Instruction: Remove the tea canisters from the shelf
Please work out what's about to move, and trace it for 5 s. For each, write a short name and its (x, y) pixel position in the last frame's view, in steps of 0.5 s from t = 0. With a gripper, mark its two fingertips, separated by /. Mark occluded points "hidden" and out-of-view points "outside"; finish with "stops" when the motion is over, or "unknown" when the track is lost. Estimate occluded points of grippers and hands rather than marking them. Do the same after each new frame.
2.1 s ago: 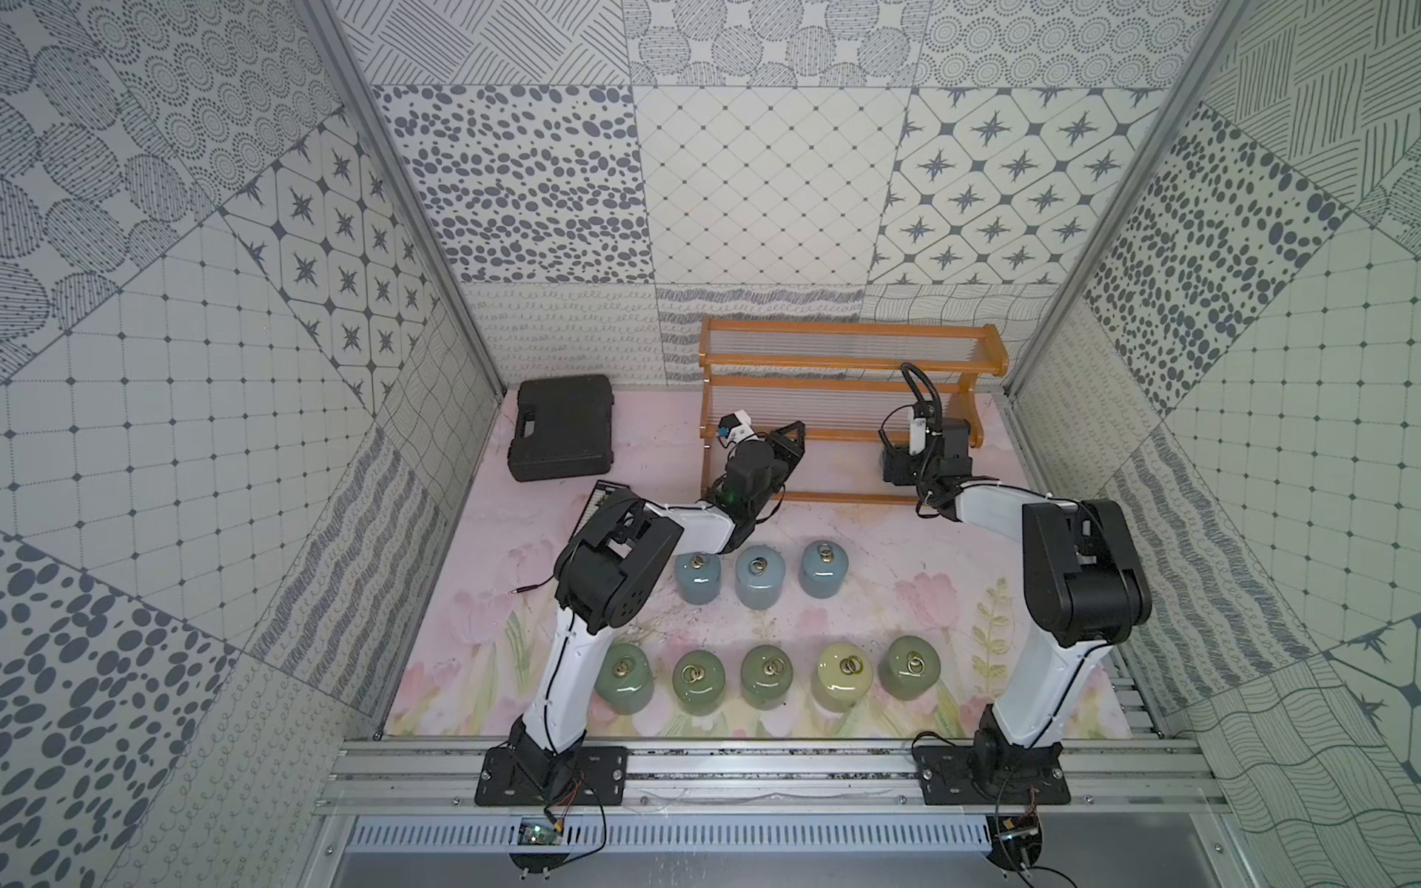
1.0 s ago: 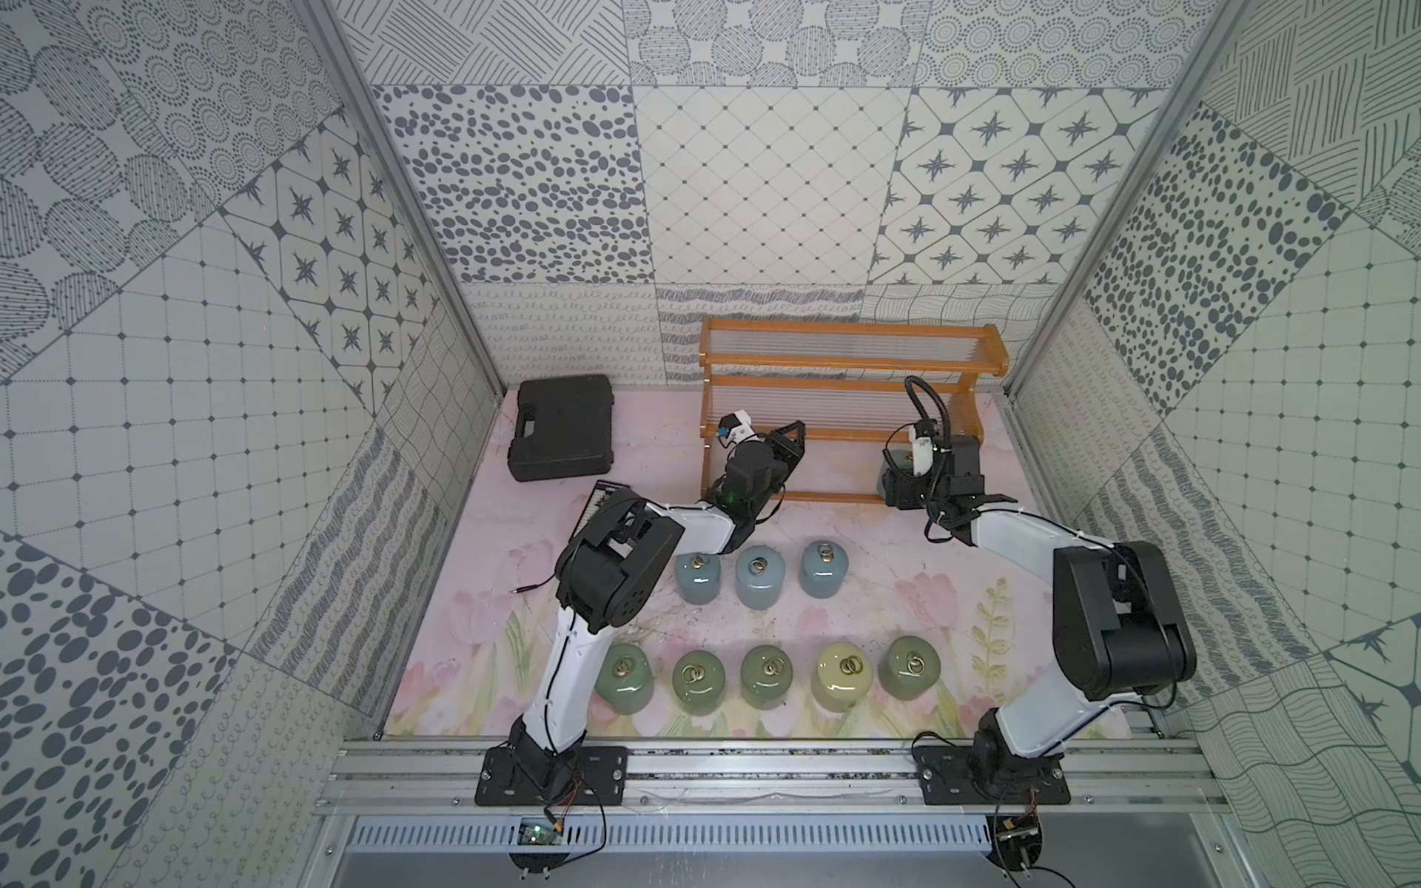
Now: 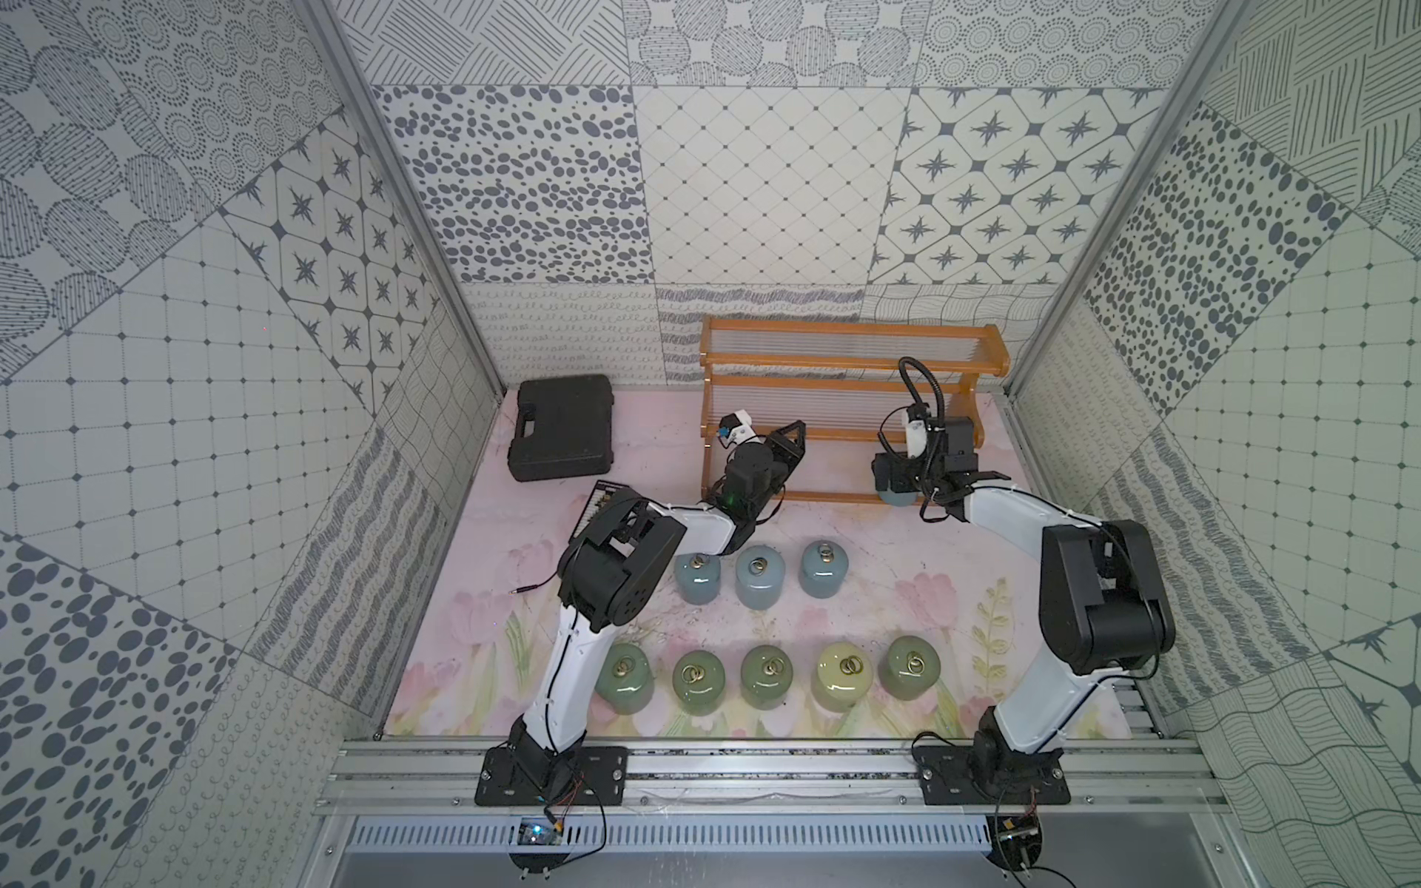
blue tea canister: (897, 482) (897, 489) (893, 512) (888, 543) (889, 556) (890, 566) stops
robot's left gripper: (804, 433)/(809, 427) (813, 441)/(820, 432) (816, 440)/(820, 435) (815, 447)/(819, 442) (814, 453)/(819, 447) (816, 470)/(828, 458) (806, 486)/(821, 473) (775, 505)/(793, 493) (725, 507)/(749, 497) (602, 503)/(657, 495) (549, 550)/(606, 538)
robot's right gripper: (871, 465)/(918, 462) (876, 470)/(914, 467) (873, 496)/(913, 491) (863, 536)/(904, 529) (867, 540)/(910, 535) (874, 546)/(919, 549) (873, 551)/(918, 558) (863, 556)/(914, 564) (866, 549)/(922, 559) (919, 517)/(975, 529) (917, 513)/(970, 520)

